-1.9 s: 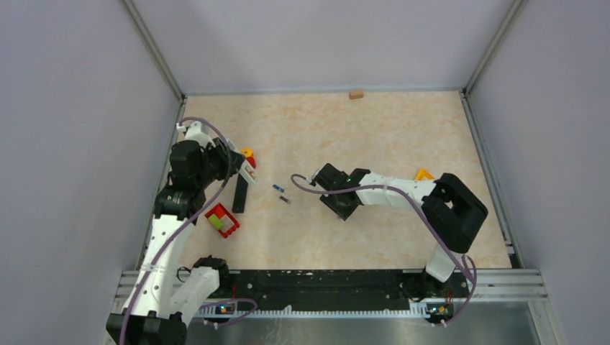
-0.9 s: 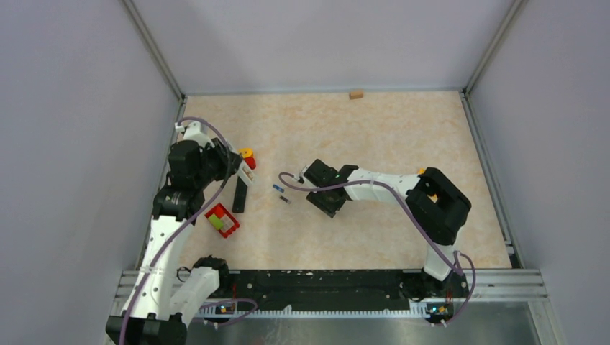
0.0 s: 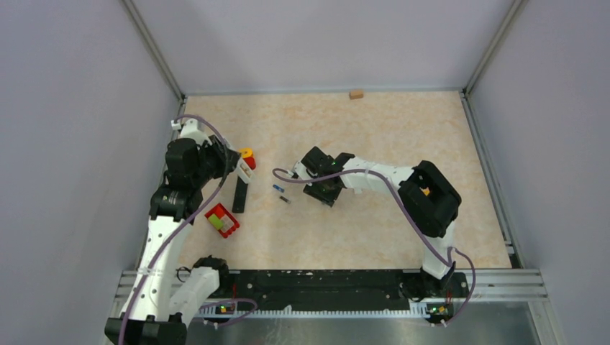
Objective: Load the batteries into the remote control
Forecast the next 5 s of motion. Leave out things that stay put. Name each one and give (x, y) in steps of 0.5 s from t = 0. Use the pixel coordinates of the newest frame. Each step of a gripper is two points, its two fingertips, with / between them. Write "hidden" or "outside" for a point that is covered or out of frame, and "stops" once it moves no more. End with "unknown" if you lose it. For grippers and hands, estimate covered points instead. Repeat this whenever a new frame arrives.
white remote control: (237, 161) (235, 163) (235, 166) (235, 169) (238, 167) (240, 164) (256, 163) (281, 162) (287, 161) stops
small dark battery: (326, 199) (326, 199) (326, 199) (326, 199) (326, 199) (326, 199) (324, 184) (316, 162) (304, 165) (298, 174) (299, 175)
robot's left gripper: (233, 156)/(238, 154) (232, 157)/(237, 155) (232, 161)/(237, 159) (232, 164)/(237, 163) (235, 163)/(240, 161) (236, 161)/(241, 159) (256, 158)/(260, 157) (284, 156)/(286, 154) (289, 156)/(290, 154) stops
robot's right gripper: (328, 202)/(332, 193) (328, 200)/(332, 190) (311, 188)/(325, 167) (322, 206)/(329, 183) (325, 208)/(328, 189) (327, 199)/(327, 196) (324, 186)/(325, 185) (317, 168)/(319, 167) (300, 172)/(302, 171) stops

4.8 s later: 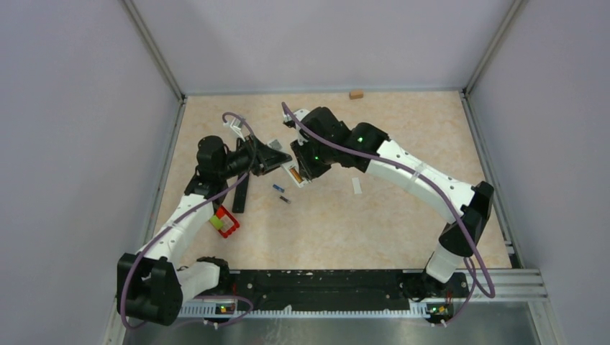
white remote control: (289, 163) (289, 165) (289, 166) (290, 168) (289, 169) (286, 173) (292, 190) (298, 196) stops
robot's left gripper: (289, 158)/(291, 156) (289, 160)/(291, 157) (290, 163)/(292, 160) (291, 164)/(292, 161) (291, 164)/(292, 162) (287, 167)/(289, 165) (296, 192)/(300, 191) stops
robot's right gripper: (301, 174)/(304, 172) (300, 176)/(301, 175) (294, 172)/(296, 171) (295, 175)/(298, 173) (298, 176)/(299, 175) (299, 184)/(308, 180) (315, 196)/(328, 195) (316, 209)/(327, 211) (311, 204)/(321, 208) (305, 199)/(315, 204) (312, 201)/(314, 202)

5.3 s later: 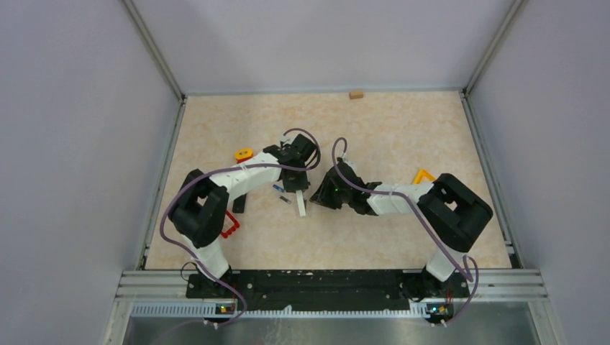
white remote control: (299, 194) (297, 193) (297, 193) (295, 192) (292, 191) (260, 173) (270, 174) (281, 175) (292, 177) (305, 178) (306, 177)
small dark battery: hidden hidden hidden hidden (310, 205) hidden hidden hidden (311, 187) stops
robot's left gripper: (298, 190)/(303, 190) (296, 190)/(302, 189) (297, 189)/(302, 188) (295, 189)/(300, 188) (291, 187)/(296, 186) (255, 168)/(260, 166) (234, 167)/(239, 164) (245, 171)/(250, 168) (298, 171)/(301, 170) (308, 173)/(311, 171) (308, 172)/(311, 171)
robot's right gripper: (311, 199)/(316, 201) (302, 194)/(307, 197) (305, 197)/(309, 199) (303, 196)/(306, 197) (313, 198)/(318, 200) (300, 206)/(309, 205) (304, 208)/(309, 207) (310, 209)/(311, 209) (311, 187)/(312, 187) (316, 192)/(317, 192) (317, 194)/(318, 194)

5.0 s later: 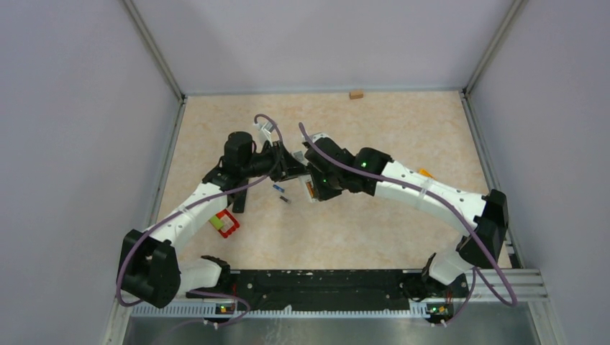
white remote control: (306, 177) (304, 178) (301, 178) (299, 178) (299, 178) (298, 177) (297, 177) (296, 178) (296, 178) (296, 176) (295, 161)
small dark battery: (313, 189) (310, 189) (308, 189) (306, 189) (305, 189) (305, 189) (304, 189) (303, 189) (303, 189) (303, 187) (303, 170)
robot's left gripper: (308, 172)/(311, 170) (309, 174)/(311, 173) (304, 176)/(306, 173) (300, 174)/(302, 171) (300, 174)/(302, 171) (299, 174)/(301, 172) (299, 173)/(301, 171) (299, 174)/(300, 172) (299, 174)/(300, 172) (298, 174)/(300, 172) (295, 160)/(296, 156)
robot's right gripper: (317, 194)/(318, 194) (315, 193)/(316, 192) (310, 194)/(315, 192) (309, 193)/(312, 192) (308, 193)/(310, 192) (308, 191)/(310, 190) (306, 193)/(309, 192) (306, 194)/(309, 193) (305, 190)/(306, 190) (300, 187)/(307, 185) (297, 167)/(321, 166)

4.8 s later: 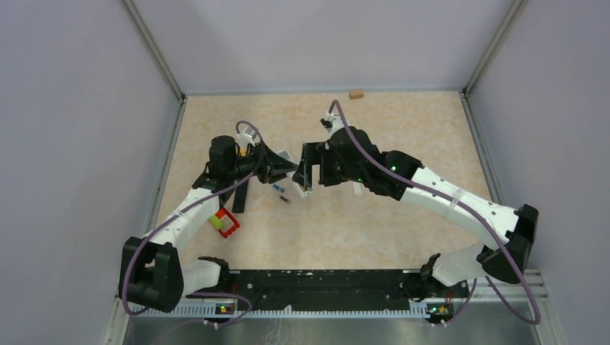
white remote control: (295, 173) (295, 142) (293, 125) (292, 124) (292, 126) (293, 126) (291, 123) (288, 128) (289, 143) (287, 150) (285, 154)
small dark battery: (303, 184) (304, 149) (302, 130) (300, 129) (301, 132) (301, 132) (300, 130) (298, 134) (298, 152) (295, 160) (293, 166)
robot's left gripper: (296, 169)/(298, 166) (296, 138)/(295, 134) (293, 120)/(291, 115) (293, 119)/(291, 114) (294, 122)/(292, 117) (295, 122)/(293, 117) (294, 120)/(292, 115) (291, 125)/(291, 120) (291, 141)/(291, 138) (289, 148)/(291, 146) (290, 149)/(291, 148)
robot's right gripper: (294, 177)/(319, 173) (304, 151)/(322, 157) (319, 126)/(327, 136) (315, 128)/(319, 133) (311, 130)/(316, 135) (311, 129)/(315, 134) (312, 129)/(316, 132) (301, 133)/(309, 134) (295, 147)/(310, 145) (295, 171)/(310, 167) (296, 169)/(304, 166)

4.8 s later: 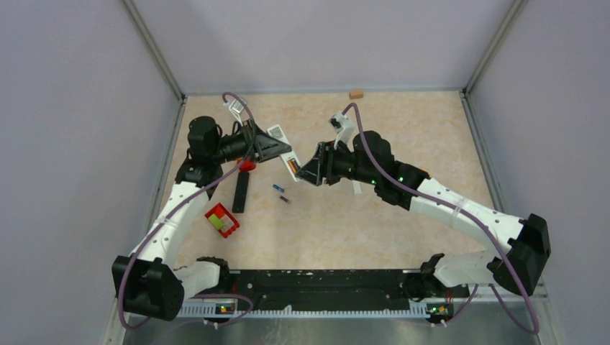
white remote control: (285, 153) (285, 155) (285, 156) (280, 161) (305, 177) (319, 184) stops
small dark battery: (294, 165) (293, 168) (294, 170) (289, 171) (314, 185) (328, 191) stops
white battery cover: (356, 186) (356, 186) (356, 186) (356, 186) (356, 186) (356, 186) (356, 186) (356, 186) (356, 186) (352, 186) (342, 190)
robot's left gripper: (290, 148)/(291, 147) (289, 150)/(290, 148) (288, 151)/(290, 150) (280, 157)/(282, 154) (313, 176)/(315, 173) (320, 179)/(323, 176) (316, 184)/(322, 177) (304, 191)/(318, 175) (292, 198)/(311, 183) (311, 186)/(329, 176) (317, 186)/(330, 179)
robot's right gripper: (297, 173)/(306, 169) (297, 167)/(299, 166) (297, 169)/(304, 166) (328, 173)/(348, 171) (350, 190)/(369, 188) (353, 190)/(366, 189) (351, 193)/(363, 191) (353, 192)/(362, 190) (355, 191)/(361, 190) (349, 187)/(355, 187) (337, 198)/(342, 197)

